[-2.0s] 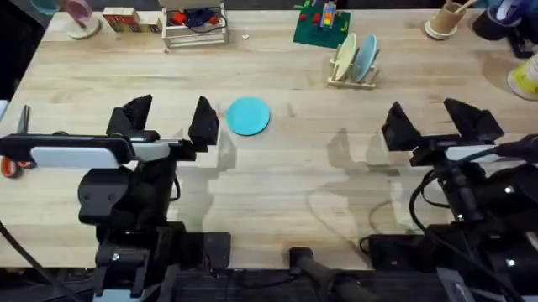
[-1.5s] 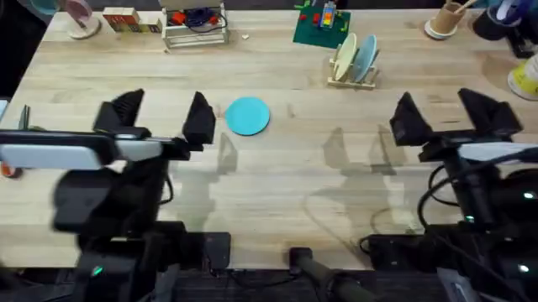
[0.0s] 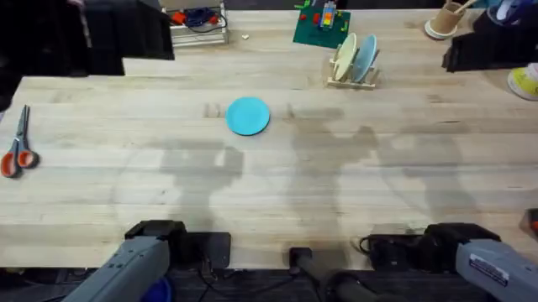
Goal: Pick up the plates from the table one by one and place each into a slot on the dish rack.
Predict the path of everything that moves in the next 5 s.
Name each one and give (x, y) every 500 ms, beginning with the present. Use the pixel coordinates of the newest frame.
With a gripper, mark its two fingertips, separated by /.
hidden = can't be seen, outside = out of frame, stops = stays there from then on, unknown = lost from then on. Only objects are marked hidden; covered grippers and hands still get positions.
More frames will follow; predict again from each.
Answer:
robot's left gripper: (81, 43)/(157, 43) (115, 62)/(147, 61) (142, 66)/(142, 66) (165, 59)/(165, 59) (188, 54)/(188, 54) (207, 74)/(207, 74) (222, 88)/(222, 88) (228, 98)/(228, 98) (238, 108)/(238, 108) stops

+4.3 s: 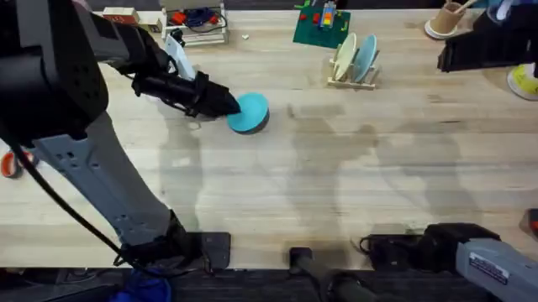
robot's right gripper: (446, 62)/(510, 59) (446, 62)/(510, 59) (420, 54)/(470, 60) (351, 54)/(389, 69) (279, 77)/(313, 89) (259, 93)/(291, 102) (249, 98)/(280, 106) (244, 95)/(275, 104) (240, 100)/(270, 109) (240, 99)/(268, 108) (253, 102)/(253, 102)

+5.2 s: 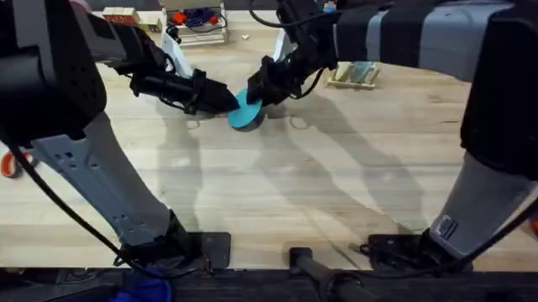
teal plate: (245, 108) (264, 106) (284, 103) (302, 92) (318, 69) (331, 51) (334, 51) (331, 52) (342, 47) (360, 43) (388, 50)
robot's left gripper: (237, 104)/(237, 104) (237, 111)/(237, 111) (214, 104)/(214, 104) (195, 96)/(195, 96) (179, 92)/(179, 92) (172, 96)/(172, 96) (150, 96)/(194, 96) stops
robot's right gripper: (253, 102)/(253, 102) (256, 107)/(256, 107) (276, 99)/(276, 99) (305, 82)/(306, 82) (323, 54)/(323, 54) (341, 37)/(341, 37) (338, 42)/(338, 42) (335, 43)/(335, 43) (355, 34)/(355, 34) (369, 28)/(369, 28) (403, 39)/(403, 39)

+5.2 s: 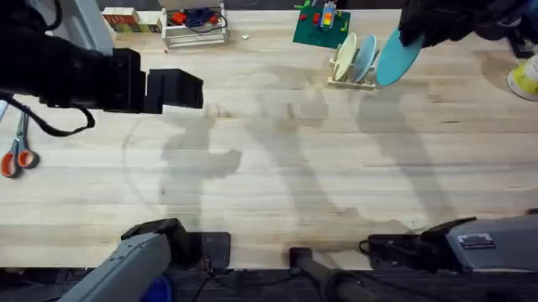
teal plate: (399, 53) (408, 51) (417, 48) (425, 46) (426, 37) (426, 27) (421, 24) (407, 30) (393, 36) (395, 36) (388, 46)
robot's right gripper: (414, 41)/(414, 41) (441, 41)/(441, 41) (441, 41)/(441, 41) (439, 33)/(439, 33) (431, 28)/(432, 28) (435, 20)/(435, 20) (437, 7)/(437, 7) (414, 18)/(414, 18) (403, 23)/(403, 23) (405, 24)/(405, 24) (402, 28)/(402, 28)

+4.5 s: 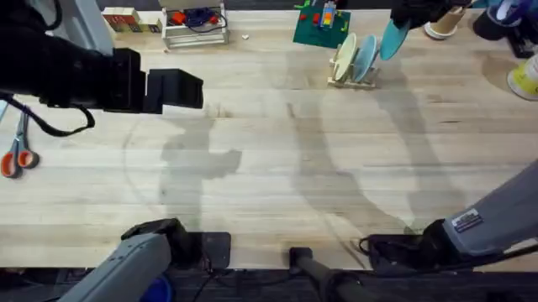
teal plate: (395, 36) (388, 46) (381, 54) (377, 58) stops
robot's right gripper: (405, 24)/(405, 24) (402, 28)/(402, 28) (390, 42)/(390, 42) (385, 50)/(385, 50) (383, 50)/(387, 50) (384, 48)/(389, 48) (398, 26)/(404, 27) (385, 7)/(430, 8) (383, 19)/(434, 18) (371, 30)/(424, 26) (380, 21)/(444, 11)

